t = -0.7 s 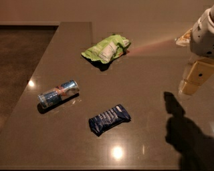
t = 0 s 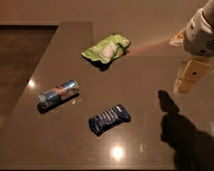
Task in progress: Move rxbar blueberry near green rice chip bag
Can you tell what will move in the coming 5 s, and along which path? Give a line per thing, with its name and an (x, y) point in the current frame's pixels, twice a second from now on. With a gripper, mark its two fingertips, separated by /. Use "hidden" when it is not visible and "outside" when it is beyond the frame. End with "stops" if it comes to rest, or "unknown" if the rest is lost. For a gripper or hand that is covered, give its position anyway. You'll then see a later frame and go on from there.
dark blue snack bar: (110, 120) (110, 120) (110, 120) (110, 120) (110, 120) (110, 120) (110, 120) (111, 118) (117, 107) (121, 93) (120, 77)
robot gripper: (170, 43)/(177, 96) (150, 54)/(164, 110) (132, 66)/(150, 123) (117, 78)/(136, 136) (102, 90)/(122, 148) (98, 97)/(117, 149) (96, 103)/(112, 144) (102, 107)/(109, 129) (111, 99)/(114, 109) (116, 84)/(119, 88) (116, 69)/(119, 73)

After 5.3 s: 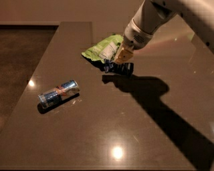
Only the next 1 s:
dark blue snack bar: (119, 68) (119, 62) (120, 64)
robot gripper: (114, 60)/(117, 64) (115, 54)/(117, 57) (115, 53)/(118, 57)

